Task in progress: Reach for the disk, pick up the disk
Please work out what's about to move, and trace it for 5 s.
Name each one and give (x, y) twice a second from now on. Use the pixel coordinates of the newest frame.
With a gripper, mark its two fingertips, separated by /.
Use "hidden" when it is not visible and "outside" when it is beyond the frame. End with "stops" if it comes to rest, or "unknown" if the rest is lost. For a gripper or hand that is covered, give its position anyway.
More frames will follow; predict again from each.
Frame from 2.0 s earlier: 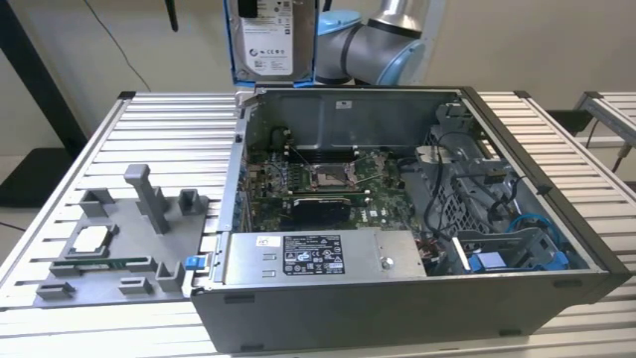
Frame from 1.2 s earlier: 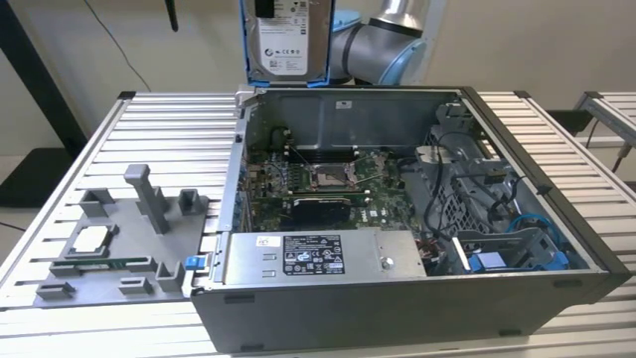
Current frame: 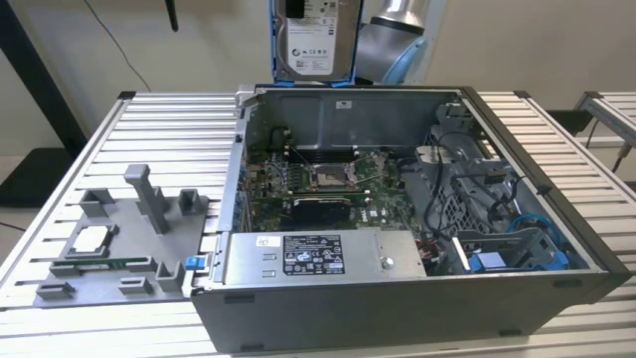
hard disk in blue caddy: (315, 35) (324, 35) (335, 35) (345, 35) (353, 35) (361, 35) (368, 35) (374, 35) (381, 35) (387, 35) (394, 35)
gripper: (326, 20)/(326, 20) (337, 21)/(337, 21) (347, 21)/(347, 21) (358, 21)/(358, 21) (366, 21)/(366, 21) (373, 22)/(373, 22) (381, 22)/(381, 22) (387, 22)/(387, 22) (393, 22)/(393, 22) (399, 22)/(399, 22) (407, 22)/(407, 22)

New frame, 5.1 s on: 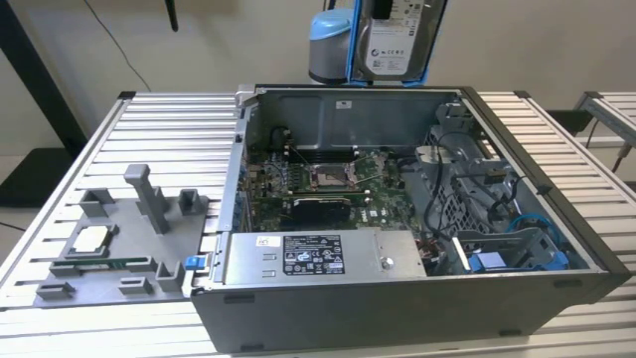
hard disk in blue caddy: (396, 35) (403, 35) (411, 35) (417, 35) (424, 35) (430, 35) (437, 35) (448, 34) (458, 34) (468, 34) (475, 34)
gripper: (409, 22)/(409, 22) (417, 22)/(417, 22) (425, 23)/(425, 23) (431, 23)/(431, 23) (438, 23)/(438, 23) (444, 23)/(444, 23) (452, 23)/(452, 23) (461, 23)/(461, 23) (472, 24)/(472, 24) (482, 24)/(482, 24) (490, 24)/(490, 24)

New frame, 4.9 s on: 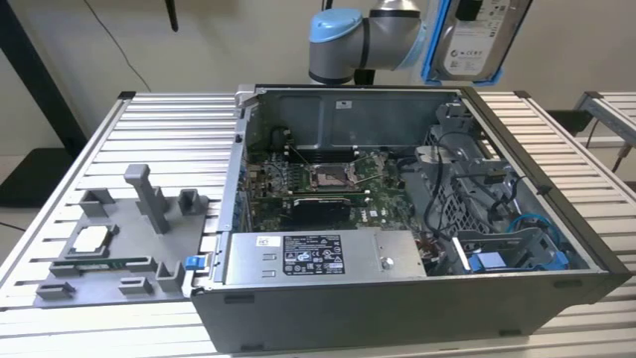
hard disk in blue caddy: (475, 34) (476, 35) (479, 36) (482, 37) (487, 40) (492, 43) (498, 47) (505, 50) (512, 53) (518, 56) (524, 59)
gripper: (489, 24)/(489, 24) (491, 24)/(491, 24) (491, 24)/(491, 24) (494, 27)/(494, 27) (499, 31)/(499, 31) (503, 34)/(503, 34) (510, 39)/(510, 39) (517, 43)/(517, 43) (523, 47)/(523, 47) (529, 51)/(529, 51) (534, 55)/(534, 55)

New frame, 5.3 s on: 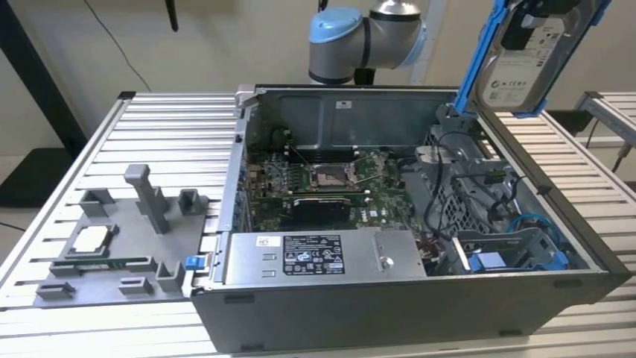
hard disk in blue caddy: (528, 61) (533, 64) (538, 67) (542, 72) (546, 76) (550, 81) (554, 86) (558, 92) (561, 99) (564, 105) (566, 114)
gripper: (536, 57)/(536, 57) (540, 61)/(540, 61) (546, 67)/(546, 67) (550, 74)/(550, 74) (551, 81)/(551, 81) (556, 87)/(556, 87) (562, 96)/(562, 96) (566, 103)/(566, 103) (572, 111)/(572, 111) (575, 119)/(575, 119) (577, 129)/(577, 129)

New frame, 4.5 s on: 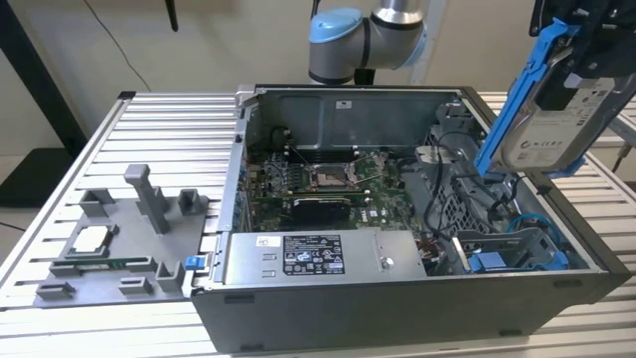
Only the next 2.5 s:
hard disk in blue caddy: (564, 105) (566, 114) (567, 123) (565, 132) (564, 142) (564, 153)
gripper: (575, 119)/(575, 119) (577, 129)/(577, 129) (578, 137)/(578, 137) (574, 145)/(574, 145) (575, 156)/(575, 156) (579, 168)/(579, 168)

